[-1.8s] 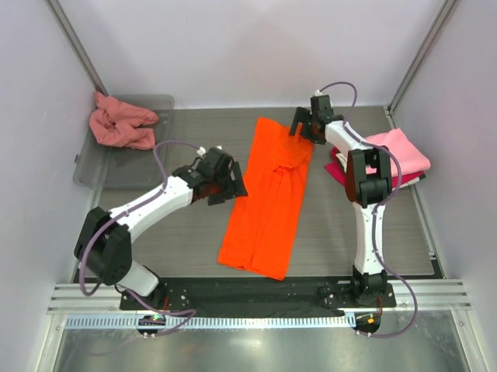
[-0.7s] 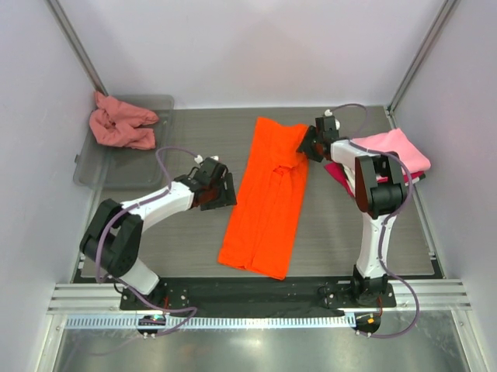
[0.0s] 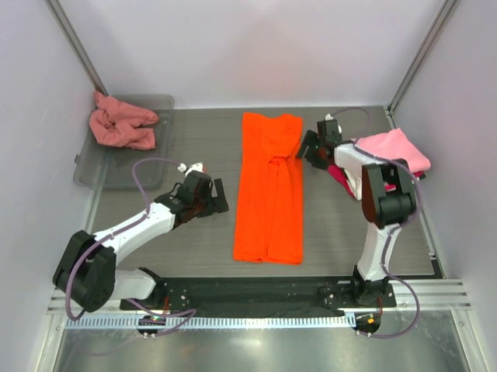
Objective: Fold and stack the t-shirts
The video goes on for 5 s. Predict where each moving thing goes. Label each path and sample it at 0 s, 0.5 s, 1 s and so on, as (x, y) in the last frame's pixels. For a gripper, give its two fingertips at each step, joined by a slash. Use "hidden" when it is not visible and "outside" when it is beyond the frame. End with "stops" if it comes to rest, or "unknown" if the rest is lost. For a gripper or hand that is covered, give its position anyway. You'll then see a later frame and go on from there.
orange t-shirt: (270, 190) (270, 190) (270, 190) (270, 190) (270, 189) (272, 168) (272, 162) stops
robot's left gripper: (202, 211)/(227, 205) (219, 241)/(238, 238) (229, 255)/(240, 252) (237, 256)/(241, 255) (240, 252)/(240, 252) (249, 181)/(249, 181) (248, 160)/(248, 160) (228, 177)/(247, 167) (229, 198)/(242, 192) (235, 202)/(244, 198) (243, 201)/(243, 201)
robot's right gripper: (296, 157)/(311, 164) (299, 229)/(309, 232) (300, 259)/(308, 262) (299, 262)/(302, 263) (301, 251)/(301, 251) (309, 186)/(309, 186) (304, 163)/(304, 163) (298, 169)/(313, 175) (300, 198)/(308, 202) (300, 203)/(304, 205) (302, 204)/(302, 204)

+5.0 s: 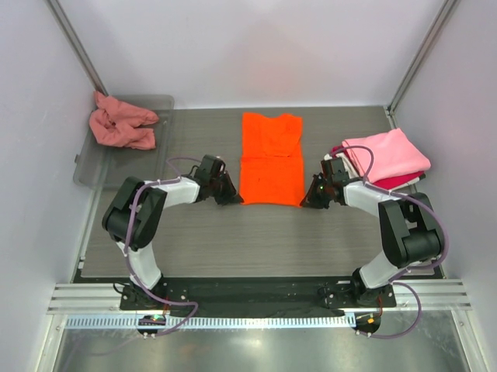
orange t-shirt: (272, 160) (270, 175) (268, 185) (267, 173) (266, 170) stops
stack of folded pink, red and white t-shirts: (379, 163) (379, 163) (379, 163) (379, 163) (379, 163) (379, 163) (379, 163) (378, 163) (375, 162) (356, 158) (346, 157)
robot's left gripper: (243, 201)/(243, 201) (238, 215)/(238, 215) (236, 216)/(236, 216) (235, 162)/(235, 162) (236, 142)/(238, 139) (222, 157)/(235, 146) (227, 159)/(241, 150) stops
robot's right gripper: (302, 204)/(302, 204) (304, 211)/(304, 211) (311, 207)/(311, 207) (305, 163)/(305, 163) (300, 146)/(302, 147) (301, 150)/(312, 154) (314, 161)/(324, 160) (330, 172)/(342, 169) (334, 169)/(334, 169) (296, 148)/(310, 147) (293, 139)/(308, 142)

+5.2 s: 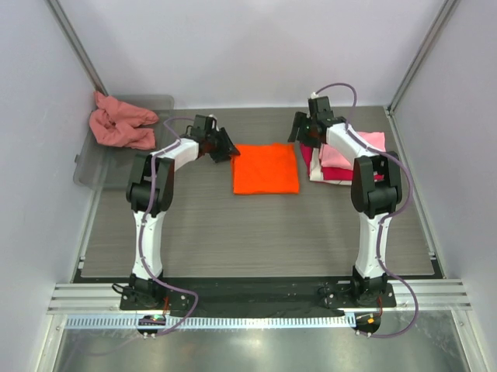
orange t-shirt: (265, 169) (261, 167) (259, 166) (258, 166) (266, 169) (319, 153) (349, 145) (357, 144) (349, 143) (349, 143) (354, 148)
robot's left gripper: (233, 158)/(240, 154) (232, 155)/(233, 154) (225, 153)/(236, 144) (233, 148)/(233, 148) (235, 148)/(235, 148) (287, 130)/(287, 130) (328, 124)/(328, 124) (334, 112)/(334, 112) (305, 135)/(314, 127) (301, 107)/(314, 98) (341, 154)/(346, 152)
robot's right gripper: (288, 141)/(303, 145) (280, 151)/(294, 155) (277, 148)/(289, 153) (276, 149)/(276, 149) (285, 146)/(285, 146) (357, 130)/(357, 130) (397, 133)/(397, 133) (394, 129)/(394, 129) (373, 121)/(384, 134) (390, 114)/(394, 118) (373, 166)/(373, 166)

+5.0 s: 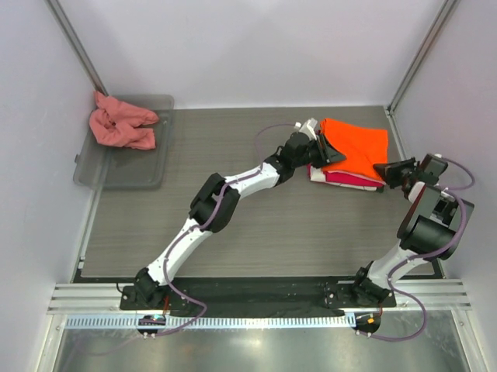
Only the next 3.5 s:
orange t-shirt: (354, 149) (352, 150) (352, 150) (353, 150) (365, 151) (386, 154) stops
stack of folded pink, red and white t-shirts: (346, 159) (346, 159) (346, 159) (348, 159) (359, 160) (379, 163) stops
robot's left gripper: (339, 158)/(345, 156) (323, 148)/(335, 145) (241, 139)/(262, 131) (214, 171)/(237, 163) (205, 179)/(228, 170) (193, 189)/(216, 180) (182, 207)/(206, 201) (178, 209)/(202, 204)
robot's right gripper: (375, 166)/(375, 166) (379, 143)/(380, 144) (306, 140)/(308, 140) (303, 160)/(305, 160) (331, 160)/(332, 160) (300, 157)/(322, 158) (301, 192)/(326, 192) (302, 206)/(325, 207)

